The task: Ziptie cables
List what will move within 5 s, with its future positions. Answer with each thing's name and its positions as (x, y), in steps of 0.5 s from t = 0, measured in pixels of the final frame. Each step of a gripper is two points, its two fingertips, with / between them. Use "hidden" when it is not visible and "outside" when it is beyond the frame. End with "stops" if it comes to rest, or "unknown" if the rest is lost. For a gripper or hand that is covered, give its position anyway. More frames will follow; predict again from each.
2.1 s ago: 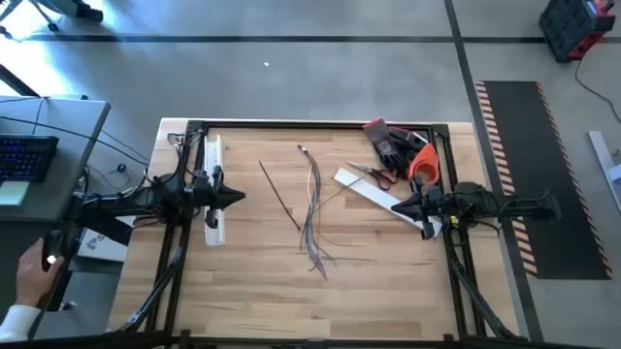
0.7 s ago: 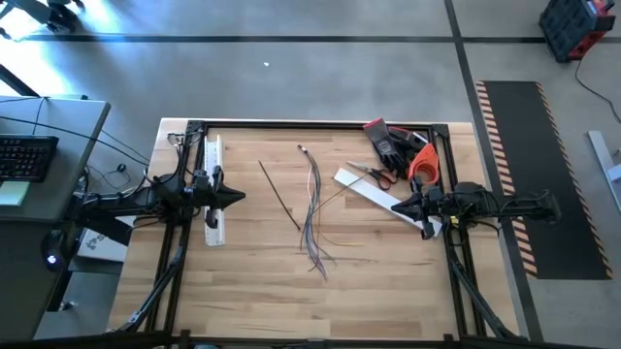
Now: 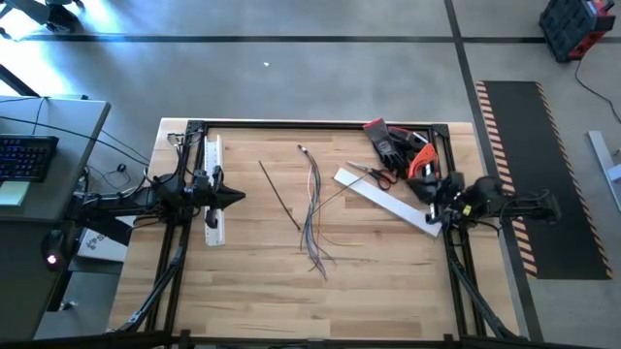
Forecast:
thin brown wire: (325, 202) (325, 202) (325, 202) (325, 202) (325, 202) (282, 205) (261, 220) (254, 222) stops
robot's left gripper: (245, 196)/(245, 196) (243, 183)/(243, 183) (242, 180)/(242, 180) (244, 183)/(244, 183) (245, 187)/(245, 187) (239, 180)/(239, 180) stops
robot's right gripper: (405, 182)/(405, 182) (384, 179)/(384, 179) (329, 205)/(329, 203) (326, 207)/(325, 201) (323, 197)/(323, 196) (269, 214)/(269, 214) (255, 234)/(255, 234) (252, 231)/(250, 230) (258, 218)/(251, 208) (285, 161)/(287, 150) (302, 156)/(309, 144)

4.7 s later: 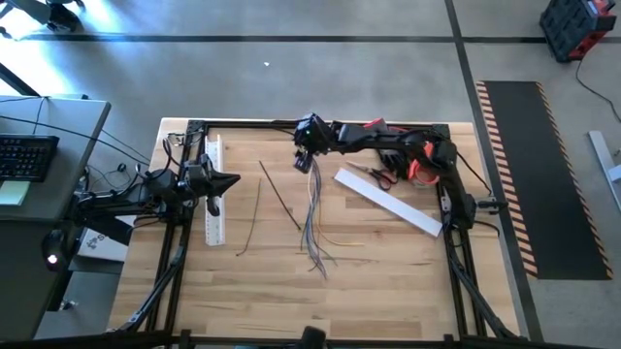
bundle of multicoloured cables: (312, 213) (312, 213) (312, 213) (316, 223) (320, 233) (324, 243) (324, 243) (323, 243) (321, 243) (310, 242) (310, 238)
robot's left gripper: (240, 177)/(240, 177) (239, 174)/(239, 174) (239, 174)/(239, 174) (239, 175)/(239, 175) (240, 176)/(240, 176) (240, 177)/(240, 177) (240, 176)/(240, 176) (240, 176)/(240, 176) (241, 180)/(241, 180) (247, 188)/(247, 188) (275, 205)/(275, 211)
robot's right gripper: (294, 154)/(298, 144) (305, 158)/(311, 147) (310, 169)/(317, 159) (312, 177)/(319, 168) (318, 189)/(318, 189) (318, 204)/(320, 199) (287, 198)/(290, 187) (290, 191)/(292, 187) (291, 194)/(291, 193) (280, 179)/(280, 179) (289, 188)/(290, 188)

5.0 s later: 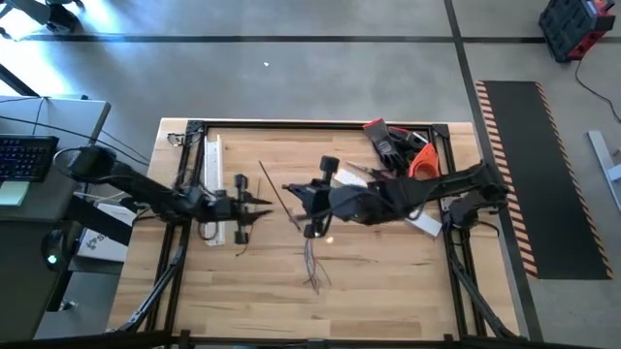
bundle of multicoloured cables: (310, 238) (311, 238) (313, 238) (311, 242) (307, 249) (306, 255) stops
black zip tie: (278, 197) (278, 197) (278, 197) (278, 197) (278, 197) (278, 197) (278, 197) (278, 197) (278, 197) (284, 201) (293, 208)
robot's left gripper: (275, 205)/(275, 211) (329, 195)/(333, 215) (332, 194)/(338, 205) (305, 225)/(305, 225) (269, 256)/(269, 256) (275, 259)/(275, 259) (277, 256)/(277, 257) (266, 244)/(266, 253) (256, 239)/(257, 248) (260, 239)/(262, 247) (264, 236)/(266, 244)
robot's right gripper: (289, 188)/(290, 188) (296, 199)/(296, 199) (322, 227)/(322, 227) (359, 251)/(359, 251) (352, 219)/(352, 219) (357, 228)/(357, 227) (381, 234)/(392, 229) (334, 247)/(341, 236) (302, 230)/(308, 219) (293, 231)/(298, 224) (314, 225)/(314, 225)

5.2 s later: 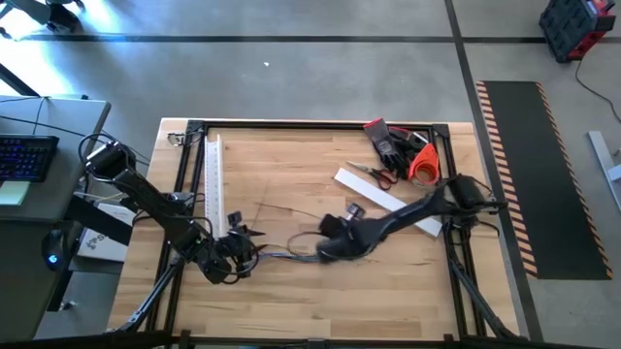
black zip tie: (297, 211) (347, 248) (374, 276) (367, 290) (358, 286) (349, 278) (342, 267) (331, 251) (330, 243) stops
robot's left gripper: (266, 236)/(267, 244) (287, 249)/(286, 259) (303, 253)/(298, 268) (304, 252)/(302, 260) (309, 249)/(309, 249) (316, 250)/(316, 250) (315, 255)/(315, 255) (313, 257)/(313, 261) (314, 246)/(314, 253) (314, 248)/(314, 254) (317, 253)/(316, 259)
robot's right gripper: (332, 226)/(332, 225) (390, 251)/(390, 251) (409, 294)/(409, 294) (415, 319)/(415, 319) (410, 321)/(410, 321) (394, 308)/(394, 308) (391, 303)/(391, 303) (369, 281)/(369, 281) (344, 275)/(344, 275) (337, 284)/(340, 274) (358, 284)/(355, 275)

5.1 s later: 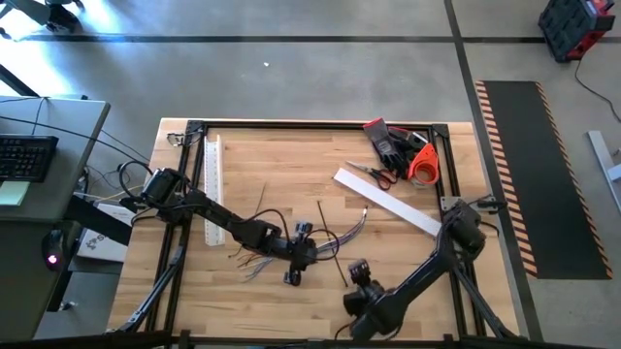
robot's left gripper: (319, 254)/(318, 260) (319, 250)/(318, 256) (317, 245)/(317, 252) (318, 248)/(318, 255) (319, 249)/(319, 255) (320, 249)/(321, 256) (321, 249)/(321, 256) (323, 255)/(322, 262) (334, 249)/(334, 256) (337, 253)/(336, 257) (336, 255)/(336, 255)
robot's right gripper: (359, 279)/(355, 270) (359, 276)/(351, 269) (341, 275)/(334, 268) (336, 283)/(329, 277) (337, 281)/(331, 279) (334, 281)/(330, 279) (328, 282)/(328, 282) (327, 267)/(327, 267) (333, 260)/(333, 260) stops

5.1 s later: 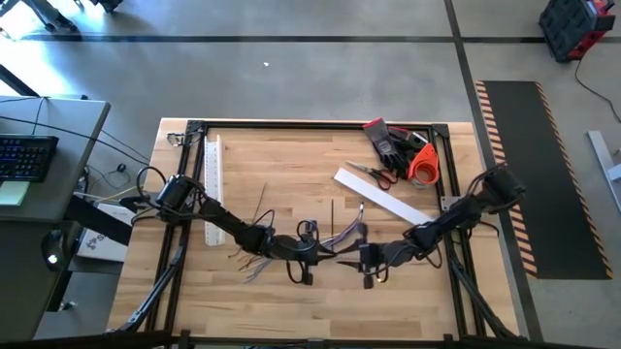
black zip tie: (332, 233) (332, 232) (333, 230) (333, 229) (333, 229) (333, 231) (334, 235) (335, 240) (334, 244) stops
robot's right gripper: (336, 261)/(336, 254) (334, 258)/(334, 257) (327, 249)/(327, 249) (338, 213)/(341, 208) (331, 204)/(336, 197) (331, 208)/(333, 203) (330, 213)/(330, 213) (330, 225)/(330, 225) (332, 234)/(332, 234) (329, 238)/(329, 237) (330, 241)/(330, 241)

